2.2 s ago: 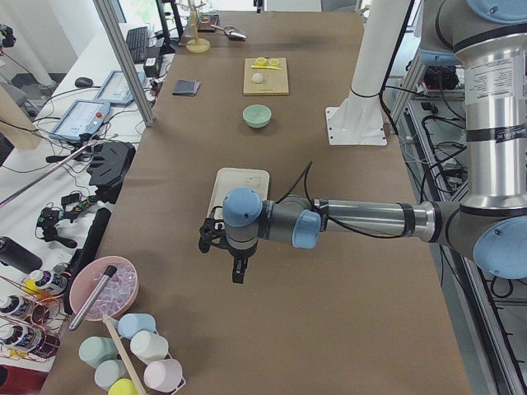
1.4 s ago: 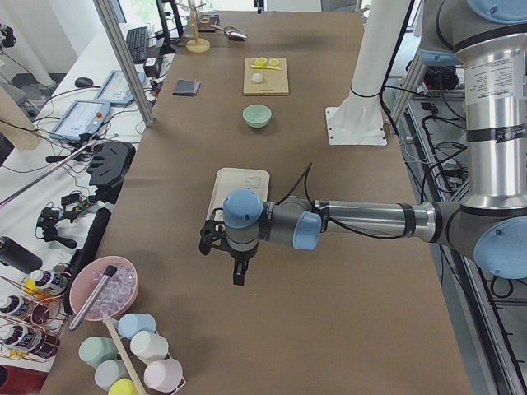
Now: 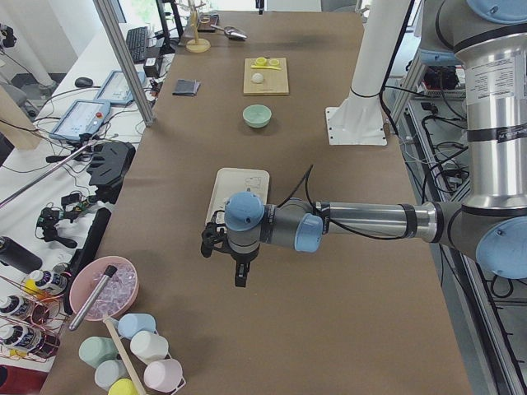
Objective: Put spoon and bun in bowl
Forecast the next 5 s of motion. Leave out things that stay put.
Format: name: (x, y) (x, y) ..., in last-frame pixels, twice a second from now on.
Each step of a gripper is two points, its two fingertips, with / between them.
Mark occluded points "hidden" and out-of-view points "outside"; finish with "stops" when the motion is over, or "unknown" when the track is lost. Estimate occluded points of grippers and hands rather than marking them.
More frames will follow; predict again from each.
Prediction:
white spoon: hidden hidden hidden hidden (245, 199) (245, 199) (245, 199) (245, 199) (244, 188) (243, 166) (242, 144)
left gripper: (240, 287)/(240, 283) (239, 282)/(239, 278) (237, 275)/(238, 272) (235, 250)/(236, 247) (233, 225)/(234, 221) (231, 211)/(232, 207) (230, 206)/(231, 203) (233, 205)/(234, 201) (236, 193)/(236, 190) (236, 170)/(236, 167) (236, 147)/(237, 144)
right gripper: (260, 15)/(260, 13) (261, 15)/(261, 14) (262, 16)/(262, 14) (260, 23)/(260, 21) (258, 29)/(258, 27) (259, 39)/(259, 37) (262, 52)/(262, 50) (262, 61)/(262, 59) (263, 67)/(263, 65) (262, 71)/(262, 69) (262, 76)/(262, 73)

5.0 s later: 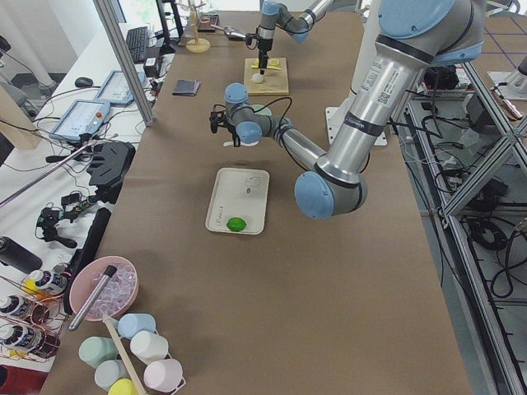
white spoon: (242, 143) (245, 134) (248, 125) (251, 117) stops
white round bun: (258, 78) hidden hidden hidden hidden (260, 97) (260, 102) (260, 106) (260, 111) (259, 115) (259, 115)
left gripper: (236, 146)/(237, 144) (240, 137)/(241, 134) (244, 127)/(244, 125) (248, 117)/(248, 115) (240, 141)/(241, 139) (232, 168)/(233, 164) (232, 172)/(233, 169) (232, 177)/(232, 174) (232, 181)/(232, 178) (231, 185)/(231, 182) (226, 217)/(227, 213)
right gripper: (262, 76)/(262, 73) (261, 77)/(261, 74) (259, 77)/(259, 75) (258, 78)/(258, 76) (259, 87)/(259, 85) (259, 97)/(260, 95) (260, 102)/(261, 99) (260, 106)/(261, 104) (261, 107)/(262, 105) (262, 105)/(262, 102) (261, 80)/(261, 77)

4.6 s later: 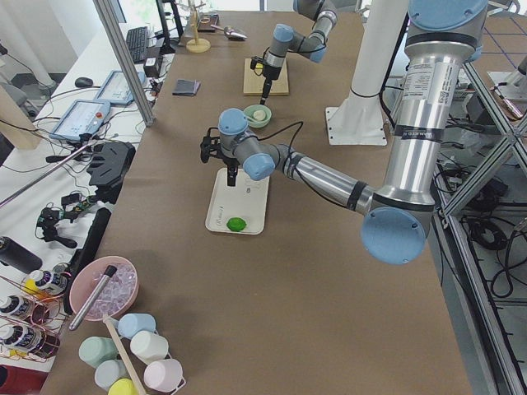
left gripper: (231, 186)/(231, 183) (225, 223)/(226, 220) (222, 266)/(223, 263) (224, 309)/(225, 304) (226, 308)/(228, 304) (228, 308)/(231, 304) (230, 307)/(232, 303) (231, 305)/(232, 301) (231, 307)/(233, 302) (232, 309)/(234, 304) (234, 310)/(236, 306)
right gripper: (262, 105)/(263, 102) (260, 74)/(261, 72) (263, 44)/(263, 43) (270, 22)/(270, 20) (270, 19)/(270, 17) stops

